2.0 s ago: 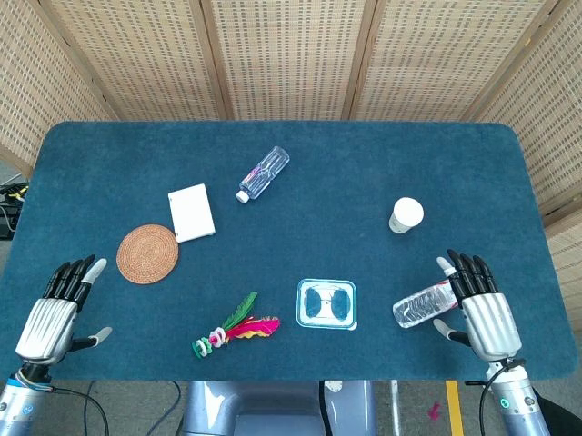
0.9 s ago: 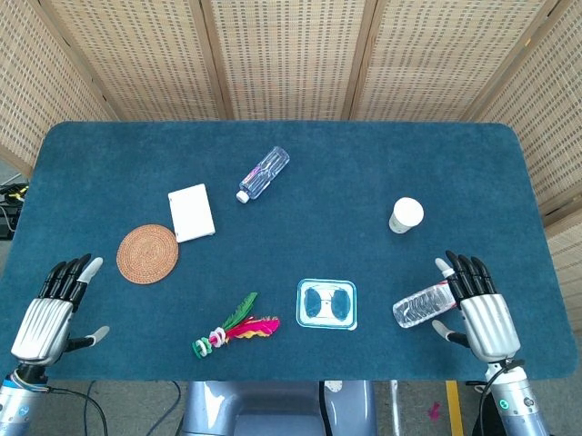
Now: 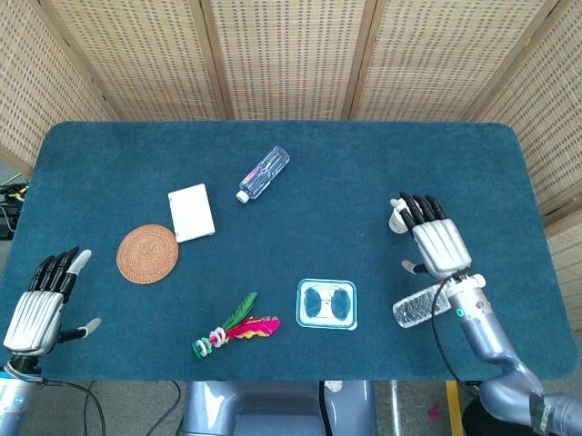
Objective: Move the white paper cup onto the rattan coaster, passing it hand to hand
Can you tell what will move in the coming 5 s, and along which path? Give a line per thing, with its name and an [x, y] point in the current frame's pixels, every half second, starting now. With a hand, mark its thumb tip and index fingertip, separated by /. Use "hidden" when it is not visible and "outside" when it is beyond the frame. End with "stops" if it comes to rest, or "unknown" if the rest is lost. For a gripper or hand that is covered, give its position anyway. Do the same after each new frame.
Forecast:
white paper cup: [406, 215] [406, 215] [406, 215] [405, 217] [394, 219] [351, 220] [292, 232] [261, 241] [253, 242] stops
left robot hand: [99, 321]/[89, 252] [100, 319]/[91, 251] [100, 318]/[91, 250] [102, 318]/[95, 250] [103, 318]/[96, 250] [105, 319]/[97, 251] [104, 320]/[97, 251] [104, 320]/[97, 251] [105, 321]/[98, 252] [106, 322]/[99, 253] [108, 324]/[102, 255]
right robot hand: [404, 263]/[392, 201] [401, 235]/[389, 179] [415, 235]/[407, 184] [412, 235]/[407, 193] [402, 233]/[396, 197] [361, 233]/[350, 197] [303, 244]/[289, 209] [273, 254]/[257, 219] [273, 258]/[253, 215] [303, 253]/[283, 199] [370, 257]/[360, 198]

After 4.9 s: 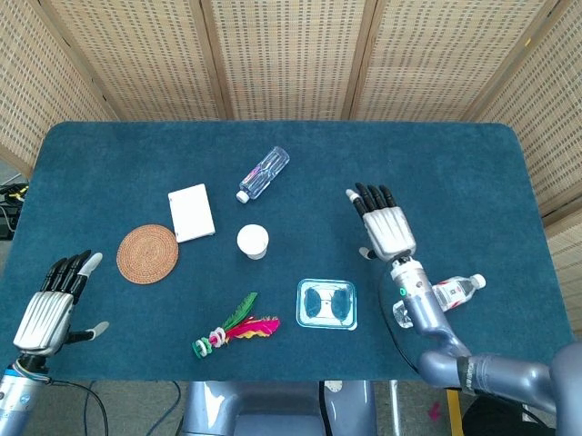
white paper cup: [253, 242] [253, 242] [253, 242] [253, 242] [253, 242] [253, 242] [253, 242] [254, 245] [247, 243] [214, 235] [168, 243]
left robot hand: [107, 323]/[101, 254] [111, 325]/[106, 256] [131, 305]/[136, 237] [167, 275]/[186, 210] [210, 259]/[237, 201] [236, 261]/[267, 208] [238, 263]/[269, 213] [242, 263]/[266, 224] [236, 259]/[257, 223] [202, 253]/[222, 215] [155, 261]/[172, 222]
right robot hand: [360, 250]/[347, 191] [411, 285]/[410, 227] [436, 301]/[442, 242] [442, 301]/[451, 241] [449, 297]/[461, 237] [459, 294]/[476, 233] [462, 293]/[481, 233] [462, 292]/[480, 233] [461, 292]/[481, 233] [457, 294]/[475, 234] [450, 297]/[466, 237]

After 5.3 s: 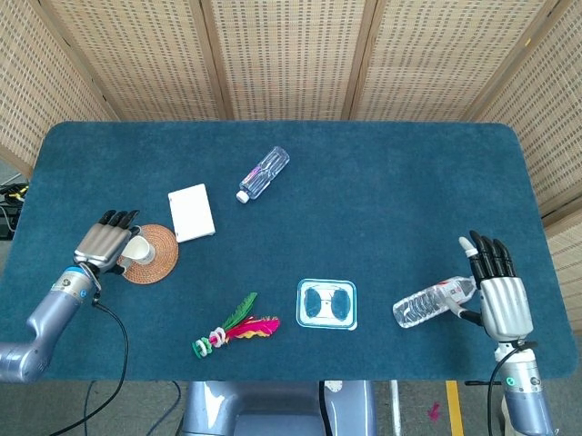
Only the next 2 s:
white paper cup: [139, 250] [131, 242] stops
left robot hand: [126, 269]/[140, 229] [124, 265]/[137, 215] [125, 264]/[135, 207] [120, 265]/[119, 201] [116, 291]/[106, 223]

